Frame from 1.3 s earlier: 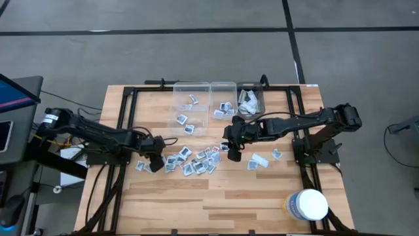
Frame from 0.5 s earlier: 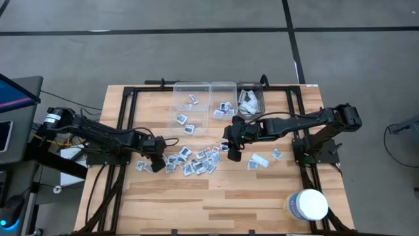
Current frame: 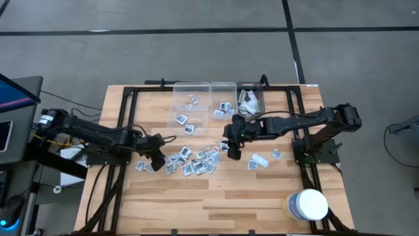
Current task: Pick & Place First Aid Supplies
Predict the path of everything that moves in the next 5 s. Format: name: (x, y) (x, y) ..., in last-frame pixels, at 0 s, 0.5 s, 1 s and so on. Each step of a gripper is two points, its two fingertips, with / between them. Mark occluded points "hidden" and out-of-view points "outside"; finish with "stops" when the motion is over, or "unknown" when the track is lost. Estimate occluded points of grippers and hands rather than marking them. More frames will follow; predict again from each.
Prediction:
small square wipe packet: (164, 158) (171, 139) (178, 120) (185, 101) (188, 90) (187, 89) (186, 98) (184, 103) stops
robot's left gripper: (164, 157)/(164, 157) (181, 152)/(181, 152) (183, 130)/(183, 130) (181, 99)/(181, 100) (183, 89)/(183, 90) (182, 88)/(182, 88) (182, 88)/(184, 90) (184, 88)/(185, 91) (184, 108)/(185, 112) (177, 137)/(177, 141) (174, 150)/(174, 154)
robot's right gripper: (222, 142)/(223, 137) (222, 140)/(223, 135) (222, 140)/(223, 135) (220, 141)/(221, 137) (220, 142)/(222, 138) (220, 141)/(223, 137) (220, 139)/(223, 135) (220, 140)/(223, 135) (220, 135)/(223, 131) (216, 127)/(218, 122) (216, 127)/(218, 122)

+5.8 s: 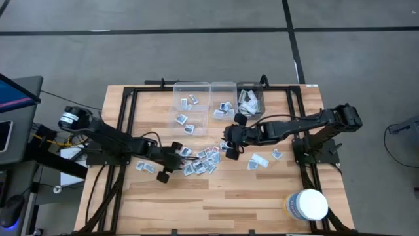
small square wipe packet: (188, 170) (189, 171) (188, 169) (186, 157) (187, 126) (187, 95) (188, 94) (190, 100) stops
robot's left gripper: (183, 166)/(182, 169) (183, 167)/(182, 170) (181, 168)/(181, 168) (185, 163)/(185, 164) (193, 128)/(194, 128) (187, 93)/(187, 93) (184, 85)/(184, 85) (188, 83)/(190, 85) (193, 91)/(194, 93) (203, 126)/(203, 129) (205, 143)/(206, 147)
robot's right gripper: (222, 138)/(223, 133) (223, 139)/(224, 133) (223, 139)/(224, 133) (223, 138)/(224, 133) (221, 132)/(222, 127) (216, 115)/(218, 110) (220, 105)/(223, 101) (220, 106)/(223, 102) (218, 111)/(221, 107) (216, 118)/(218, 114) (220, 132)/(221, 126)

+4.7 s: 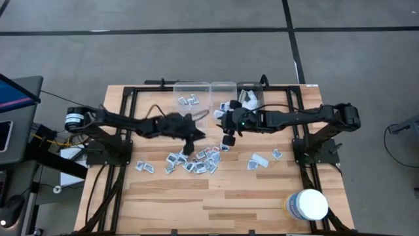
small square wipe packet: (208, 153) (208, 153) (208, 153) (208, 153) (208, 153) (208, 153) (208, 154) (208, 154) (208, 155) (203, 137) (196, 108)
robot's left gripper: (205, 135)/(205, 138) (205, 144)/(206, 149) (205, 145)/(207, 150) (205, 146)/(206, 151) (205, 149)/(206, 153) (205, 150)/(206, 153) (207, 150)/(208, 152) (208, 147)/(209, 152) (209, 150)/(209, 151) (211, 142)/(211, 142) (196, 105)/(196, 105)
robot's right gripper: (216, 124)/(217, 119) (221, 136)/(221, 130) (221, 136)/(221, 131) (220, 136)/(221, 131) (220, 136)/(221, 131) (220, 137)/(221, 131) (220, 137)/(221, 131) (220, 137)/(221, 131) (220, 137)/(221, 131) (220, 137)/(221, 131) (221, 131)/(222, 125)

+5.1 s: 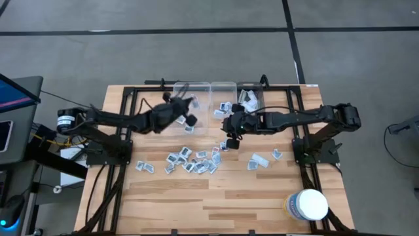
small square wipe packet: (194, 102) (191, 92) (191, 98) stops
robot's left gripper: (193, 98)/(193, 98) (188, 87)/(188, 87) (187, 86)/(189, 88) (198, 98)/(200, 101) (209, 132)/(209, 137) (215, 143)/(216, 150) (213, 142)/(214, 149) (213, 145)/(215, 151) (213, 147)/(214, 152) (213, 148)/(213, 151) (213, 150)/(213, 150)
robot's right gripper: (221, 129)/(222, 123) (223, 117)/(225, 112) (224, 113)/(226, 108) (222, 120)/(224, 115) (221, 132)/(222, 127) (226, 138)/(226, 132) stops

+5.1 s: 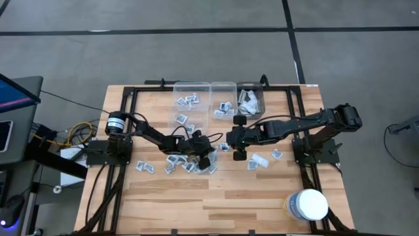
small square wipe packet: (213, 153) (213, 153) (212, 148) (205, 124) (195, 95) (187, 85) (185, 91) (183, 96) stops
robot's left gripper: (213, 150)/(213, 150) (213, 148)/(213, 148) (214, 140)/(214, 140) (209, 122)/(209, 122) (192, 93)/(192, 93) (186, 80)/(186, 80) (185, 80)/(187, 82) (191, 97)/(193, 100) (196, 130)/(197, 133) (187, 148)/(187, 152) (186, 150)/(186, 154)
robot's right gripper: (227, 141)/(227, 135) (227, 141)/(227, 135) (227, 140)/(227, 135) (227, 137)/(227, 131) (223, 124)/(225, 119) (222, 105)/(225, 100) (224, 99)/(227, 95) (224, 113)/(226, 108) (244, 138)/(245, 133) (258, 158)/(260, 154) (263, 168)/(264, 163)

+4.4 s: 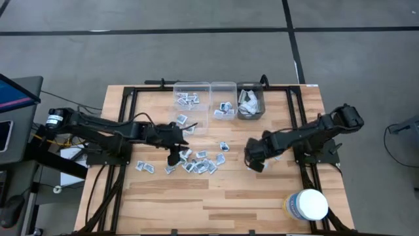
long white bandage packet: (260, 160) (260, 160) (260, 160) (260, 160) hidden (230, 156) (229, 125) (243, 98) stops
robot's left gripper: (188, 145)/(189, 148) (185, 150)/(186, 154) (187, 150)/(187, 154) (187, 150)/(187, 154) (187, 150)/(187, 154) (187, 150)/(187, 154) (186, 148)/(186, 152) (183, 151)/(184, 154) stops
robot's right gripper: (255, 154)/(257, 149) (264, 170)/(265, 165) (262, 167)/(264, 163) (263, 167)/(263, 165) (251, 170)/(251, 169) (228, 173)/(228, 173) (228, 114)/(228, 114) (243, 99)/(243, 99) (245, 104)/(249, 101) (244, 120)/(247, 116) (263, 151)/(266, 147)

